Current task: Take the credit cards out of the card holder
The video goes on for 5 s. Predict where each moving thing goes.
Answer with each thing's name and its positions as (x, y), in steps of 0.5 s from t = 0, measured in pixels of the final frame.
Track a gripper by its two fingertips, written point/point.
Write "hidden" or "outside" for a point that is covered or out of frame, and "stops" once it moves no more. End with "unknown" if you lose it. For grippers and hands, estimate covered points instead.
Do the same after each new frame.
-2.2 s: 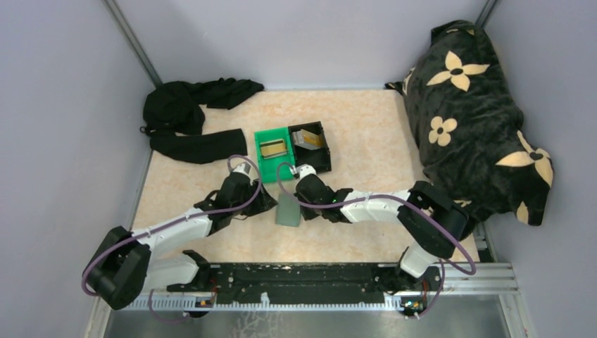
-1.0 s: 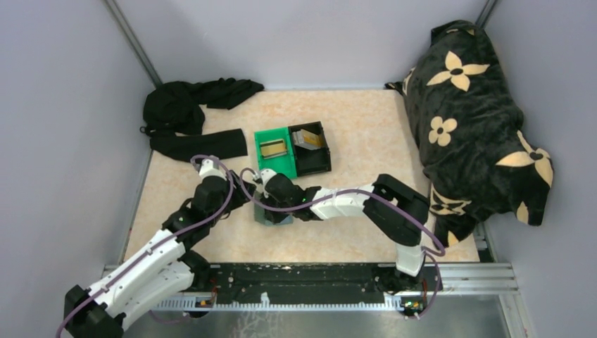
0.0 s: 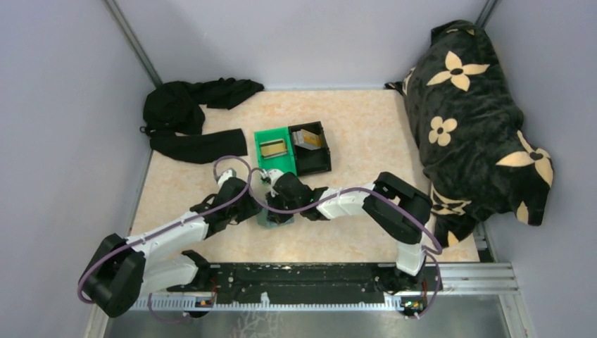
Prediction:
grey-green card holder: (274, 212) (274, 213) (272, 214) (269, 216) (271, 216) (281, 213) (286, 212) (283, 214) (278, 219) (281, 219) (295, 206)
robot's left gripper: (252, 211)/(261, 206) (250, 214)/(259, 210) (251, 213)/(260, 209) (254, 213)/(263, 209) (254, 213)/(263, 209) (273, 206)/(280, 204) (269, 181)/(285, 178) (280, 194)/(295, 190) (264, 204)/(280, 201) (257, 230)/(272, 226) (278, 204)/(292, 201)
robot's right gripper: (268, 218)/(268, 218) (274, 203)/(280, 200) (278, 212)/(280, 210) (268, 214)/(269, 213) (267, 219)/(269, 217) (295, 206)/(295, 206) (298, 206)/(298, 206) (298, 206)/(298, 206) (295, 206)/(295, 206) (295, 205)/(295, 205) (313, 202)/(313, 202)

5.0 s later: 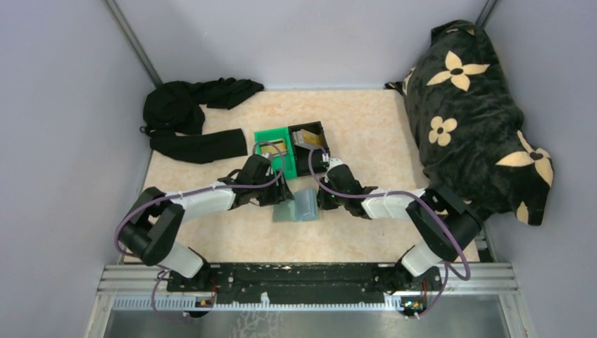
grey-green card holder: (296, 205) (298, 204) (299, 206) (298, 207) (296, 207) (295, 207) (294, 206) (307, 204) stops
robot's left gripper: (280, 202)/(293, 198) (282, 198)/(296, 196) (282, 198)/(295, 196) (282, 198)/(295, 196) (283, 198)/(296, 196) (279, 198)/(292, 196) (286, 198)/(298, 195) (292, 206)/(302, 202) stops
robot's right gripper: (314, 202)/(314, 202) (320, 195)/(320, 195) (314, 198)/(314, 198) (317, 200)/(317, 200) (308, 204)/(308, 204) (295, 207)/(295, 207) (294, 206)/(294, 206) (304, 201)/(304, 201) (313, 202)/(313, 202) (320, 211)/(320, 211) (321, 214)/(321, 214)

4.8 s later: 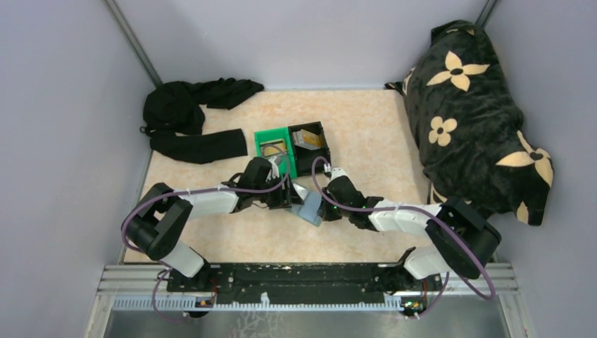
robot's left gripper: (291, 205)/(303, 202) (291, 205)/(303, 202) (290, 205)/(302, 202) (286, 192)/(299, 190) (282, 201)/(296, 199) (284, 202)/(297, 200) (286, 201)/(299, 199) (285, 202)/(298, 200) (287, 184)/(300, 183) (295, 201)/(302, 200) (304, 198)/(304, 198)
robot's right gripper: (319, 211)/(319, 211) (320, 214)/(320, 214) (313, 206)/(313, 206) (319, 198)/(319, 198) (324, 194)/(324, 194) (324, 194)/(324, 194) (319, 197)/(319, 197) stops

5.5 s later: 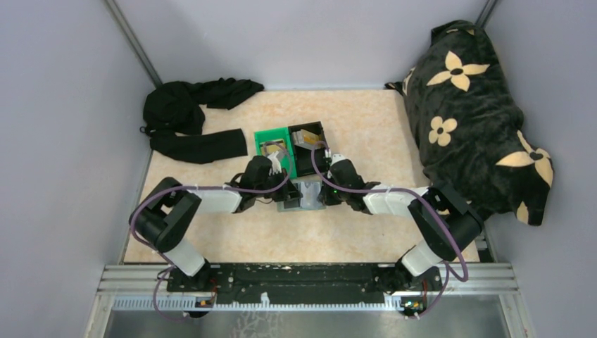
silver-white credit card: (309, 194) (300, 191) (295, 186) (295, 169) (298, 161) (299, 163) (303, 171) (300, 192) (299, 199) (298, 180) (299, 139)
robot's left gripper: (302, 195)/(302, 195) (295, 191)/(295, 191) (289, 188)/(289, 188) (289, 161)/(289, 161) (289, 162)/(289, 162) (291, 165)/(291, 165) (279, 161)/(287, 162) (293, 179)/(295, 184) (298, 192)/(298, 193) (296, 169)/(296, 169) (296, 129)/(296, 129)
robot's right gripper: (318, 198)/(318, 198) (321, 197)/(321, 197) (320, 195)/(320, 195) (307, 182)/(316, 179) (303, 166)/(310, 161) (302, 161)/(302, 161) (306, 171)/(306, 171) (299, 197)/(299, 197) (300, 198)/(300, 198) (317, 169)/(323, 165) (335, 155)/(342, 154)

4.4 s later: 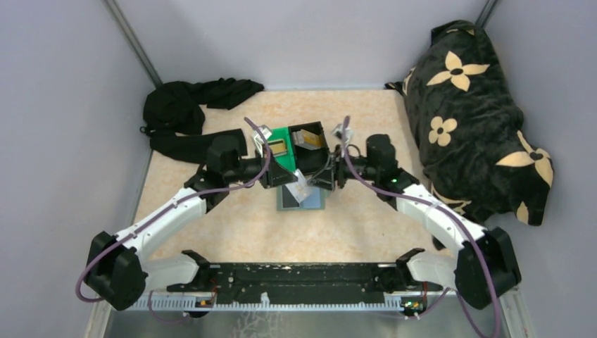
silver-white credit card: (298, 186) (298, 140) (308, 128) hidden hidden hidden hidden hidden (311, 133) stops
robot's left gripper: (297, 178)/(297, 178) (294, 133)/(294, 133) (307, 114)/(307, 114) (307, 125)/(307, 125) (310, 127)/(310, 127) (307, 133)/(311, 131) (301, 134)/(309, 130) (296, 127)/(310, 122) (299, 166)/(299, 166) (284, 191)/(289, 192) (270, 188)/(292, 188)
robot's right gripper: (308, 181)/(312, 176) (335, 154)/(342, 153) (337, 157)/(344, 156) (337, 159)/(344, 158) (337, 159)/(344, 158) (336, 160)/(343, 159) (335, 162)/(341, 161) (333, 161)/(340, 160) (321, 180)/(321, 180) (303, 199)/(303, 199) (301, 201)/(301, 201)

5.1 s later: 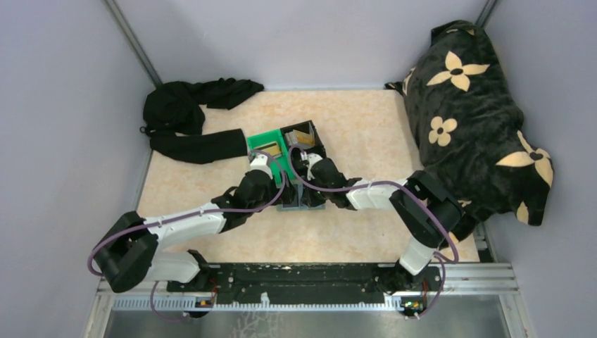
grey-green card holder: (301, 196) (310, 197) (310, 198) (308, 201) (309, 201) (311, 200) (309, 203) (306, 206) (305, 208) (309, 208) (312, 207)
robot's left gripper: (273, 189)/(295, 189) (294, 192)/(307, 193) (300, 206)/(305, 205) (295, 208)/(300, 205) (290, 202)/(294, 200) (295, 205)/(296, 204) (295, 205)/(296, 204) (296, 205)/(297, 204) (294, 201)/(296, 200) (289, 204)/(291, 203) (295, 203)/(297, 202)
robot's right gripper: (302, 200)/(302, 200) (316, 200)/(316, 200) (315, 197)/(315, 197) (312, 204)/(312, 204) (309, 201)/(309, 201) (304, 196)/(310, 194) (304, 199)/(308, 197) (303, 204)/(303, 204) (305, 203)/(306, 203) stops

